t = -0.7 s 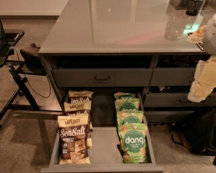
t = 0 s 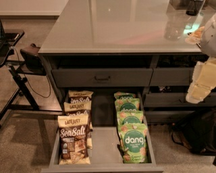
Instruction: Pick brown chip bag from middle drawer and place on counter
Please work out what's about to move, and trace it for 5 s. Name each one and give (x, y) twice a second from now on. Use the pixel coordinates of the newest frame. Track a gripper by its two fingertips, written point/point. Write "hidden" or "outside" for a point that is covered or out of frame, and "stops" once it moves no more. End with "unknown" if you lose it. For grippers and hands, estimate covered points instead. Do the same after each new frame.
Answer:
robot gripper: (186, 40)/(191, 101) (162, 57)/(170, 117) (139, 72)/(146, 128) (119, 83)/(123, 134) (108, 91)/(107, 138) (96, 99)/(91, 141) (84, 105)/(79, 146) (76, 110)/(72, 149) (76, 110)/(73, 146) (76, 112)/(74, 145) (77, 114)/(74, 146)

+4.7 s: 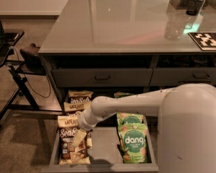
brown Sea Salt chip bag: (74, 140) (74, 140) (74, 140) (75, 140) (75, 141) (75, 141) (75, 142) (75, 140) (77, 132) (78, 123) (79, 116)
robot gripper: (76, 113)/(74, 146) (77, 115)/(74, 147) (78, 117)/(74, 147) (79, 118)/(74, 147) (80, 119)/(75, 146) (77, 124)/(75, 143) (76, 128)/(74, 142) (77, 128)/(74, 139) (78, 121)/(76, 129) (80, 112)/(78, 118) (82, 103)/(79, 110)

